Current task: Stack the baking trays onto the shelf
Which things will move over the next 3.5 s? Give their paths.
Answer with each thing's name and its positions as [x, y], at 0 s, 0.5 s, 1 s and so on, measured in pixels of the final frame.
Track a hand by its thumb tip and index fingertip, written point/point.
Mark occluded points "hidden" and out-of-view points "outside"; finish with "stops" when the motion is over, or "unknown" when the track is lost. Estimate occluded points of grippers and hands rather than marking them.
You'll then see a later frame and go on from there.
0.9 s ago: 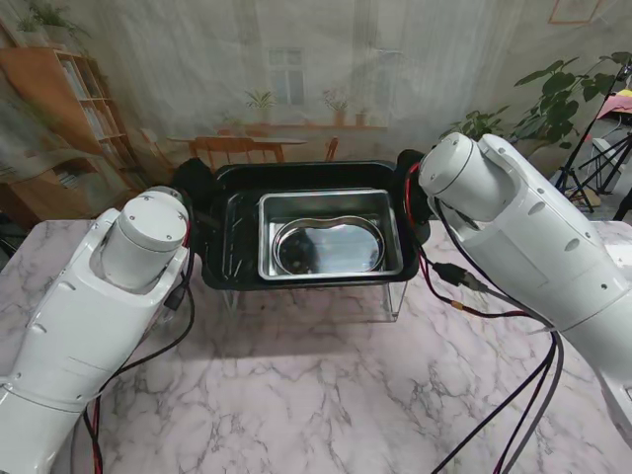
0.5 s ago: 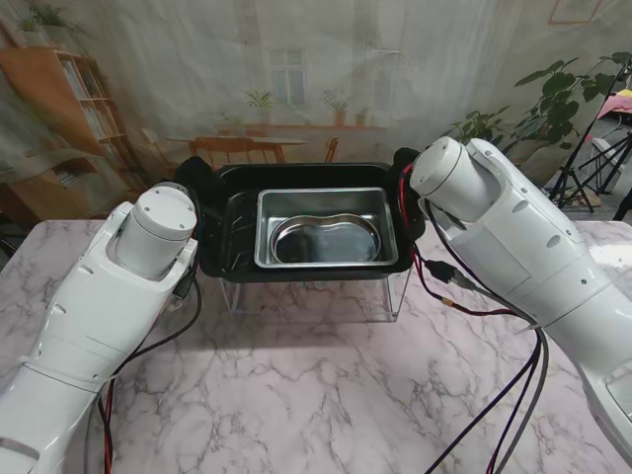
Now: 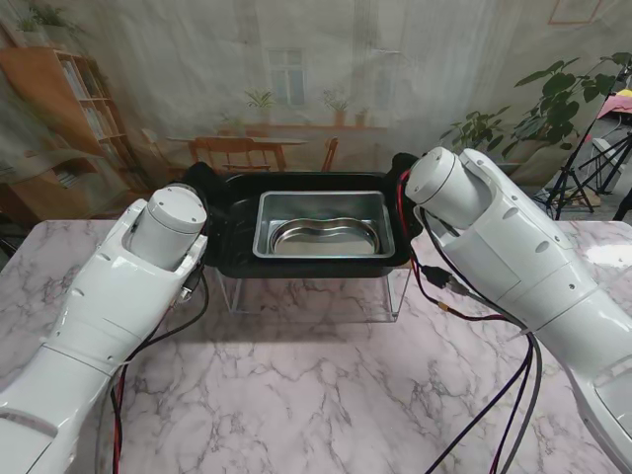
left hand: [227, 190]/[216, 179] [238, 180]/[221, 178] [235, 163]/[221, 161] [220, 143]/[212, 136] [176, 129]/[177, 120] [171, 176]/[178, 169] [180, 220]/[185, 214] [184, 227]/[188, 220]
right hand: [385, 184]/[396, 173] [367, 177]/[386, 175] [369, 169]/[378, 163] [375, 160]/[380, 151] [400, 174]/[397, 156] [410, 216]/[402, 191] [408, 257]/[400, 232] [403, 267]/[396, 244]

